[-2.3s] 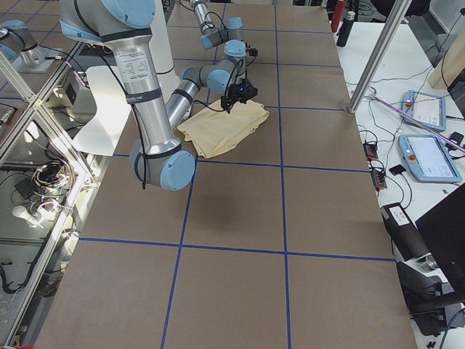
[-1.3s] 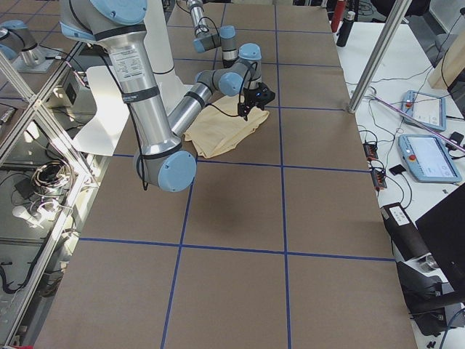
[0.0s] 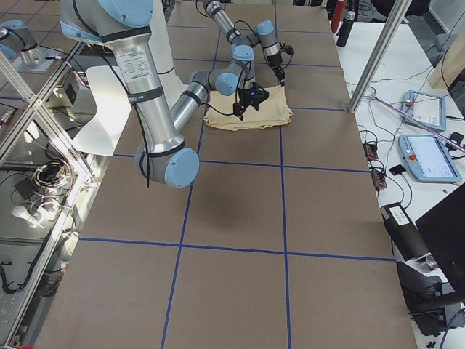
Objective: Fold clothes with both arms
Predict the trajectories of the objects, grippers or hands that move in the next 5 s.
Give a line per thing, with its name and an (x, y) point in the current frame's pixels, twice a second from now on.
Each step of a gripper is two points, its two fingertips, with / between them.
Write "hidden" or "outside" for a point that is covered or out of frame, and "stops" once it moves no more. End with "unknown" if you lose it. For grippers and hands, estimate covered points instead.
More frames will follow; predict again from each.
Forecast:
pale yellow garment: (249, 108) (254, 106) (258, 105) stops
robot's left gripper: (283, 86)/(283, 86) (299, 78)/(300, 79) (294, 65)/(297, 66) (294, 63)/(296, 64) (293, 63)/(296, 64) (294, 63)/(297, 64) (294, 63)/(297, 64) (294, 63)/(297, 64) (281, 64)/(284, 64) (250, 72)/(255, 71) (230, 78)/(236, 79)
robot's right gripper: (256, 111)/(242, 120) (241, 102)/(227, 111) (232, 103)/(218, 109) (230, 108)/(217, 113) (228, 108)/(215, 113) (225, 111)/(212, 116) (223, 114)/(214, 117) (221, 113)/(220, 113) stops

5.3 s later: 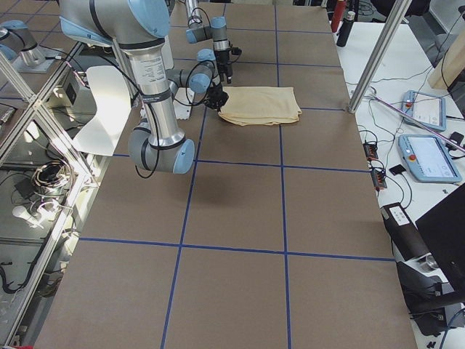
pale yellow garment: (259, 105) (259, 105) (259, 105) (258, 105) (257, 105) (253, 103) (247, 102) (250, 102) (256, 103) (262, 104) (262, 104)
robot's left gripper: (223, 82)/(229, 84) (220, 87)/(225, 89) (221, 88)/(224, 90) (221, 89)/(224, 90) (223, 87)/(223, 87) (218, 74)/(218, 74) (217, 64)/(217, 64) (249, 68)/(249, 68) (270, 76)/(270, 76) (279, 82)/(279, 82) (289, 72)/(292, 72)
robot's right gripper: (220, 113)/(219, 113) (220, 113)/(219, 113) (219, 113)/(219, 113) (219, 113)/(219, 113) (219, 114)/(219, 114) (213, 110)/(213, 110) (214, 99)/(214, 99) (248, 99)/(248, 100) (271, 109)/(270, 109) (282, 114)/(281, 115) (304, 113)/(292, 120)

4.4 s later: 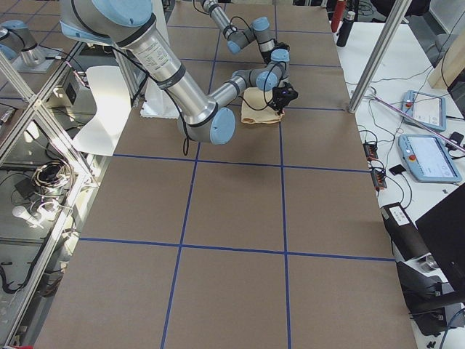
robot's left gripper: (277, 82)/(278, 82) (289, 73)/(292, 74) (288, 57)/(290, 58) (285, 29)/(284, 31) (280, 3)/(278, 6) outside outside outside stops
robot's right gripper: (280, 114)/(279, 114) (302, 113)/(291, 118) (308, 129)/(297, 139) (305, 160)/(301, 176) (295, 197)/(295, 219) (277, 221)/(279, 246) (265, 223)/(267, 248) (263, 211)/(264, 236) (263, 210)/(264, 234) (262, 209)/(263, 233) (259, 210)/(260, 234)

